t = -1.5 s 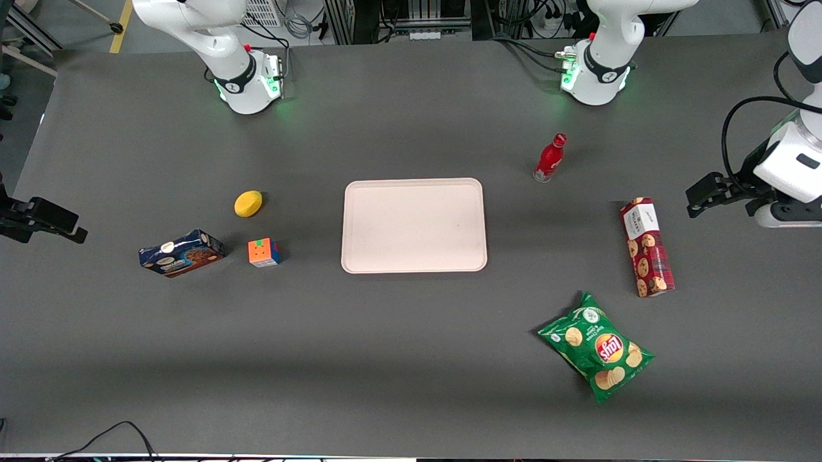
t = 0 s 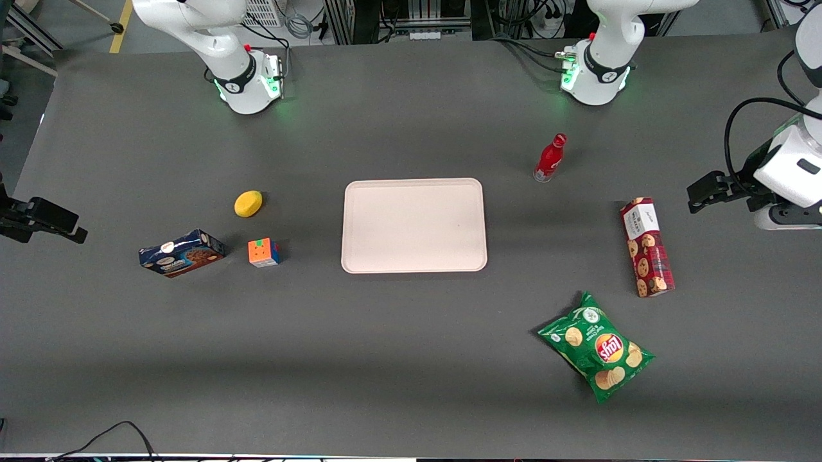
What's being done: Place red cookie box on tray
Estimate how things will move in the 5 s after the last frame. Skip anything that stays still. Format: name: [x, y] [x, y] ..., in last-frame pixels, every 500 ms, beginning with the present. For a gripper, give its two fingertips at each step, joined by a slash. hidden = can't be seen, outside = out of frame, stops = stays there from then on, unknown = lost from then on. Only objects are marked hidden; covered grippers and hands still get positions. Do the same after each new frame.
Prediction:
red cookie box: [647, 246] [647, 246] [647, 246] [647, 246] [647, 246] [647, 246] [647, 246] [647, 248] [677, 237] [681, 219] [595, 209]
gripper: [692, 209]/[746, 207] [690, 209]/[743, 207] [664, 222]/[709, 221] [644, 233]/[683, 234] [638, 241]/[675, 243] [632, 243]/[666, 244] [630, 249]/[663, 249] [640, 251]/[649, 251] [672, 239]/[680, 239] [678, 226]/[688, 226] [563, 204]/[573, 203]

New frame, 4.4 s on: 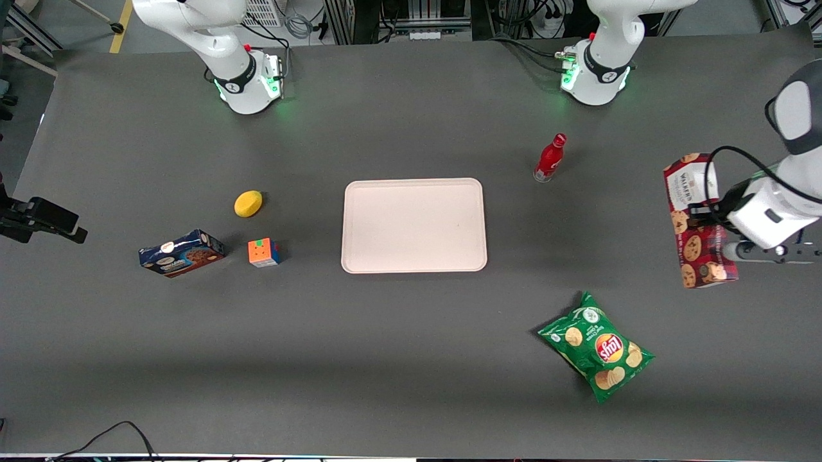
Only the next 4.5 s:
red cookie box: [700, 221] [614, 211] [528, 202] [473, 205] [469, 216] stops
gripper: [690, 225]/[700, 225] [588, 212]/[598, 211] [491, 182]/[500, 182] [467, 203]/[474, 202] [464, 218]/[470, 217] [461, 221]/[468, 221] [450, 224]/[478, 222] [447, 228]/[481, 226] [476, 222]/[520, 228] [627, 210]/[684, 221]

